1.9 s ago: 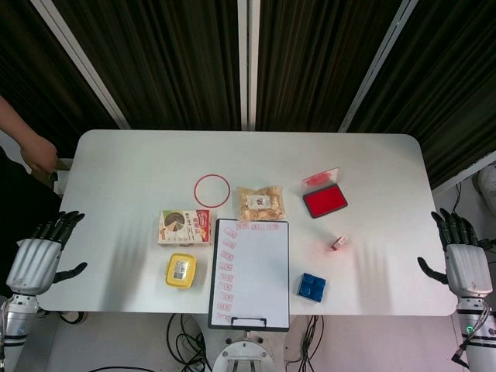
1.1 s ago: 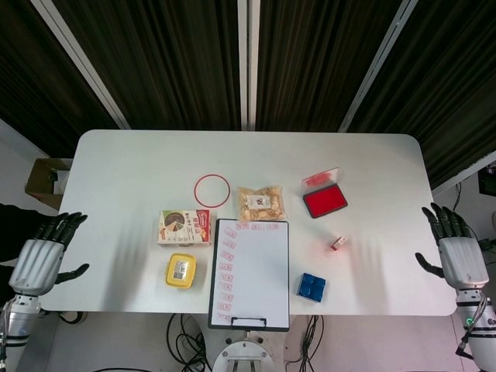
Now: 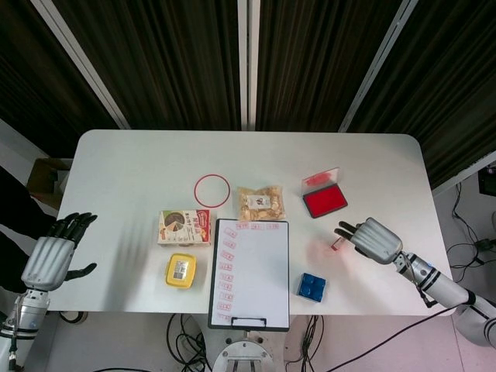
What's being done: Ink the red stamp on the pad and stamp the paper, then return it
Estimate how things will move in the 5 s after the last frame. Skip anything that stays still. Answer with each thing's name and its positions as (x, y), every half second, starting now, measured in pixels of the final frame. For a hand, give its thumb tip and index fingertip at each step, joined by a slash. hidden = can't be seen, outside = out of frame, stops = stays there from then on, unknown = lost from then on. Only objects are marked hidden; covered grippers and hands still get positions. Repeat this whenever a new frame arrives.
small white and red stamp: (339, 243) (339, 243) (339, 243) (339, 243) (338, 241) (339, 226) (343, 201) (339, 193) (334, 196) stops
right robot hand: (355, 248)/(335, 230) (349, 246)/(336, 234) (344, 246)/(335, 237) (343, 246)/(335, 239) (342, 246)/(336, 239) (343, 232)/(339, 224) (343, 206)/(343, 196) (336, 196)/(335, 188) (332, 199)/(330, 191) stops
human hand: outside (9, 173)/(16, 174) outside (9, 226)/(11, 234) outside (1, 174)/(5, 174) (5, 205)/(10, 209) (1, 171)/(4, 174) (8, 168)/(14, 170) (7, 184)/(13, 187) (1, 198)/(4, 202)

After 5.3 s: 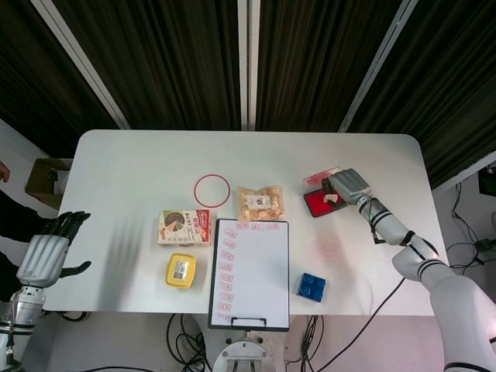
small white and red stamp: (332, 198) (324, 198) (304, 228) (276, 236) (257, 232) (253, 232) stops
left robot hand: (91, 262)/(91, 214) (91, 263)/(91, 215) (90, 264)/(88, 215) (85, 266)/(82, 217) (82, 266)/(79, 217) (80, 266)/(77, 217) (79, 265)/(76, 217) stops
right robot hand: (329, 201)/(327, 193) (322, 202)/(322, 193) (303, 232)/(302, 223) (274, 240)/(273, 232) (254, 236)/(252, 228) (250, 235)/(248, 228) stops
human hand: (1, 179)/(5, 182) (2, 160)/(7, 163) (8, 175)/(14, 178) outside outside outside outside (0, 184)/(2, 186) (0, 200)/(2, 198) outside (1, 164)/(5, 167)

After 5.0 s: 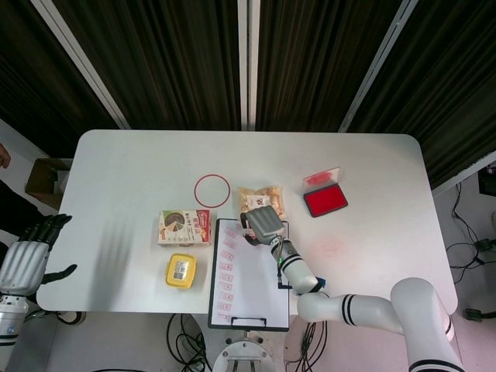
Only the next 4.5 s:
small white and red stamp: (250, 233) (246, 232) (283, 228) (317, 238) (330, 245) stops
left robot hand: (77, 265)/(72, 216) (77, 264)/(73, 215) (83, 266)/(79, 216) (86, 266)/(83, 217) stops
right robot hand: (246, 236)/(245, 229) (241, 236)/(239, 228) (279, 232)/(278, 224) (314, 241)/(313, 232) (327, 249)/(326, 240) (327, 249)/(326, 241) (328, 251)/(327, 243) (329, 251)/(328, 243) (330, 249)/(324, 241) (334, 251)/(321, 228)
human hand: (1, 164)/(5, 167) (0, 200)/(3, 201) outside outside (1, 165)/(5, 168) outside (0, 187)/(2, 186) (0, 167)/(2, 169) (0, 187)/(3, 188) outside

